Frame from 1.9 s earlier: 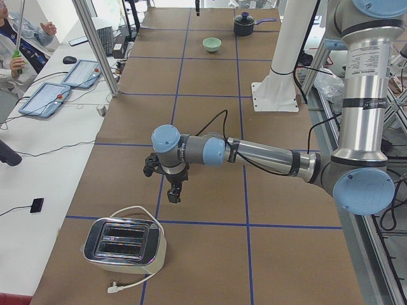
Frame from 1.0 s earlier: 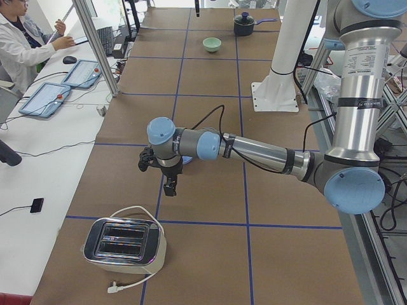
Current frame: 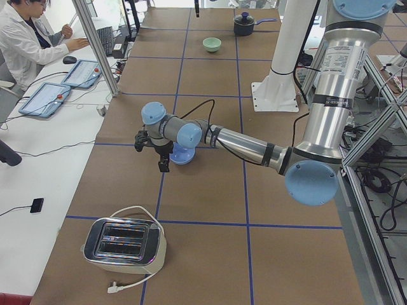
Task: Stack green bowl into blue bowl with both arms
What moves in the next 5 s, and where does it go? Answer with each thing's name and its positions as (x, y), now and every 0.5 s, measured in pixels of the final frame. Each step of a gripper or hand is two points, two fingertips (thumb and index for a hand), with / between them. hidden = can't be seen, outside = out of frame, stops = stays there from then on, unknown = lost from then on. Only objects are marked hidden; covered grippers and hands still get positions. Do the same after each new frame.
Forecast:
blue bowl: (182, 154) (182, 154) (182, 154) (182, 154) (182, 154) (181, 153) (181, 153) (179, 149) (178, 145) (177, 139) (178, 122)
robot's left gripper: (167, 171)/(171, 154) (172, 169)/(174, 152) (178, 167)/(180, 151) (179, 168)/(181, 154) (180, 168)/(182, 157) (180, 167)/(182, 157) (180, 164)/(181, 157) (180, 163)/(181, 158) (179, 159)/(179, 158) (178, 149)/(178, 149) (175, 129)/(175, 129)

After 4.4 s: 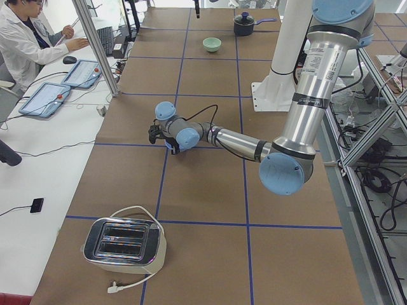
blue bowl: (177, 142) (177, 125) (178, 109) (179, 93) (183, 91) (187, 89) stops
robot's left gripper: (178, 151)/(178, 151) (175, 133)/(175, 133) (180, 115)/(180, 115) (184, 101)/(184, 101) (188, 93)/(187, 92) (191, 96)/(191, 95) (191, 96)/(191, 95) (188, 97)/(185, 87) (171, 98)/(171, 86) (159, 110)/(161, 97) (158, 115)/(161, 101)
robot's right gripper: (197, 17)/(197, 11) (197, 17)/(197, 11) (196, 17)/(195, 11) (195, 17)/(194, 11) (193, 18)/(191, 12) (192, 19)/(190, 13) (192, 19)/(190, 13) (193, 19)/(191, 14) (199, 26)/(197, 22) (204, 32)/(202, 28) (208, 36)/(205, 33)

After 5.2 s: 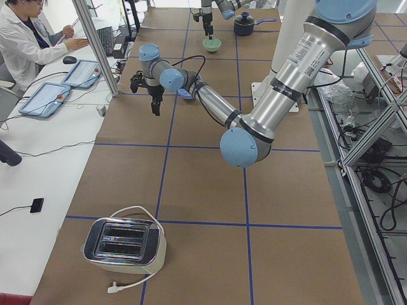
green bowl: (212, 44) (212, 44) (212, 45) (208, 45) (204, 46) (199, 51) (192, 61) (186, 70) (186, 78) (186, 81) (187, 83)
robot's left gripper: (158, 115)/(160, 102) (158, 117)/(161, 104) (158, 118)/(160, 105) (158, 118)/(160, 105) (158, 118)/(160, 105) (158, 118)/(160, 105) (157, 119)/(160, 106) (157, 123)/(160, 109) stops
robot's right gripper: (210, 39)/(206, 35) (210, 41)/(208, 39) (209, 42)/(208, 41) (208, 42)/(207, 42) (204, 42)/(203, 42) (193, 45)/(192, 45) (188, 51)/(188, 51) (185, 65)/(185, 65) (184, 73)/(184, 73) (185, 77)/(185, 76) (185, 78)/(185, 78)

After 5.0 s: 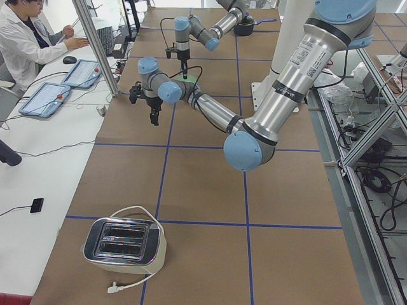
robot's left gripper: (156, 125)/(159, 111) (156, 125)/(159, 111) (156, 125)/(159, 111) (156, 125)/(159, 112) (156, 126)/(159, 112) (156, 126)/(159, 113) (156, 126)/(159, 112) (155, 125)/(159, 111) (150, 132)/(156, 119) (144, 149)/(151, 134) (141, 166)/(150, 150)
robot's right gripper: (185, 78)/(184, 78) (185, 80)/(185, 80) (186, 81)/(186, 80) (186, 81)/(186, 80) (186, 81)/(186, 80) (186, 82)/(185, 78) (185, 80)/(183, 73) (182, 73)/(179, 69) (179, 54)/(176, 51) (177, 35)/(176, 32) (184, 20)/(185, 17)

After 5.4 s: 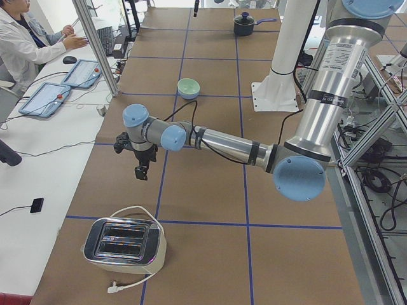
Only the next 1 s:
white rod with green handle: (65, 35) (55, 33) (46, 31)
hand on the left: (77, 35)/(87, 39) (61, 43)/(69, 47) (45, 52)/(51, 55)
hand on the right: (67, 27)/(72, 27) (58, 19)/(63, 18) (49, 11)/(53, 9)
robot's left gripper: (145, 179)/(154, 162) (153, 191)/(160, 173) (155, 194)/(161, 175)
robot's right gripper: (194, 16)/(195, 11) (200, 13)/(201, 9) (199, 11)/(201, 6)

